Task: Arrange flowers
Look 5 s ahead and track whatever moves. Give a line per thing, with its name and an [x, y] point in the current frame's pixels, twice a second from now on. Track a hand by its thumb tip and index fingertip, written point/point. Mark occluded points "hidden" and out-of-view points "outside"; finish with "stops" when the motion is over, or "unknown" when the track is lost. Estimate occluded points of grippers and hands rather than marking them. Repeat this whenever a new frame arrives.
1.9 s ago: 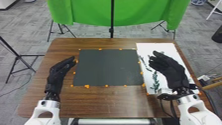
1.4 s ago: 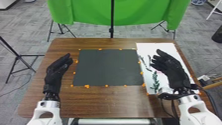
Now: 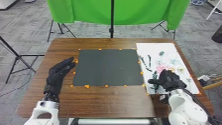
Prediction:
dark green leafy sprig: [156, 82] [154, 81] [155, 77] [146, 66] [112, 62] [98, 71] [93, 75] [91, 76] [89, 77] stops
left robot hand: [75, 64]/[74, 58] [75, 64]/[74, 58] [75, 64]/[74, 58] [73, 64]/[70, 58] [60, 66]/[57, 60] [62, 64]/[59, 59] [62, 64]/[59, 59] [63, 64]/[60, 59] [63, 64]/[61, 59] [64, 63]/[62, 58] [65, 65]/[63, 59]
right robot hand: [148, 81]/[163, 70] [151, 83]/[158, 72] [154, 78]/[158, 70] [145, 67]/[148, 61] [109, 62]/[112, 57] [97, 69]/[100, 63] [93, 72]/[96, 66] [93, 73]/[96, 67] [92, 74]/[95, 68] [91, 75]/[96, 69] [126, 55]/[132, 49]

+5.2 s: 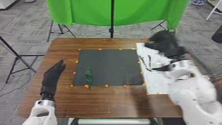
olive sprig with thin branching stems: hidden [181, 85] [181, 85] [175, 76] [134, 66] [112, 70] [106, 71] [105, 67] [103, 67] [103, 70] [105, 74]
left robot hand: [65, 65]/[63, 60] [66, 65]/[63, 60] [66, 65]/[63, 60] [66, 66]/[64, 61] [69, 66]/[66, 60] [70, 67]/[68, 61] [72, 67]/[69, 61] [72, 67]/[69, 61] stops
right robot hand: [145, 45]/[151, 38] [177, 75]/[187, 67] [180, 85]/[187, 78] [171, 75]/[175, 69] [133, 66]/[136, 61] [112, 69]/[114, 64] [104, 71]/[107, 66] [103, 68]/[106, 63] [102, 68]/[105, 65] [102, 71]/[105, 68] [103, 74]/[105, 71]

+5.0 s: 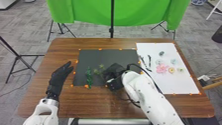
dark forked twig: [146, 63] hidden hidden hidden [146, 63] [146, 63] [147, 63] [149, 59] [137, 65] [120, 76] [120, 77]
right robot hand: [103, 74]/[105, 71] [110, 68]/[114, 64] [118, 62]/[122, 56] [127, 58]/[132, 51] [141, 61]/[151, 54] [141, 65]/[149, 57] [144, 65]/[147, 58] [145, 60]/[148, 54] [134, 62]/[138, 57] [120, 70]/[125, 66] [122, 74]/[125, 69]

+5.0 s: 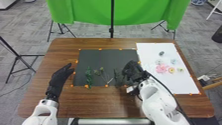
right robot hand: [122, 74]/[125, 69] [117, 80]/[120, 75] [120, 80]/[123, 74] [123, 81]/[125, 74] [125, 80]/[126, 73] [115, 76]/[118, 72] [118, 85]/[121, 80] [130, 78]/[134, 73] [142, 72]/[146, 65] [152, 67]/[157, 60] [155, 70]/[159, 64]

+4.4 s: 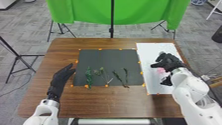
large pink flower: [162, 68] [163, 70] [164, 72] [164, 74] [150, 64] [92, 61] [74, 69] [79, 72] [83, 73] stops
left robot hand: [75, 70]/[73, 64] [76, 70]/[73, 64] [76, 70]/[73, 64] [76, 69]/[73, 64] [58, 64]/[54, 59] [56, 65]/[51, 60] [58, 66]/[55, 62] [58, 65]/[54, 60] [59, 64]/[54, 59] [60, 66]/[55, 61] [61, 67]/[56, 62]
right robot hand: [151, 66]/[156, 60] [154, 69]/[159, 63] [158, 73]/[161, 67] [161, 76]/[164, 70] [146, 63]/[150, 58] [90, 60]/[90, 54] [70, 69]/[69, 62] [74, 70]/[74, 63] [89, 71]/[89, 63] [119, 71]/[121, 64] [148, 70]/[153, 65]

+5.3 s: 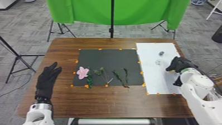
small peach daisy: [172, 70] [165, 67] [131, 54] [99, 53] [91, 59] [89, 62] stops
small yellow-green flower: hidden hidden [180, 70] [180, 70] [180, 70] [180, 70] [180, 70] hidden hidden [181, 71] [152, 70]
left robot hand: [61, 68]/[57, 62] [62, 69]/[57, 63] [63, 68]/[58, 62] [65, 67]/[60, 61] [66, 67]/[62, 61] [67, 67]/[63, 61] [67, 68]/[63, 62] stops
right robot hand: [166, 70]/[172, 65] [162, 67]/[166, 63] [131, 54]/[131, 49] [100, 53]/[99, 48] [91, 60]/[89, 54] [89, 62]/[87, 56] [99, 58]/[99, 50] [154, 38]/[159, 30] [167, 56]/[171, 48] [180, 73]/[182, 67] [150, 71]/[152, 65]

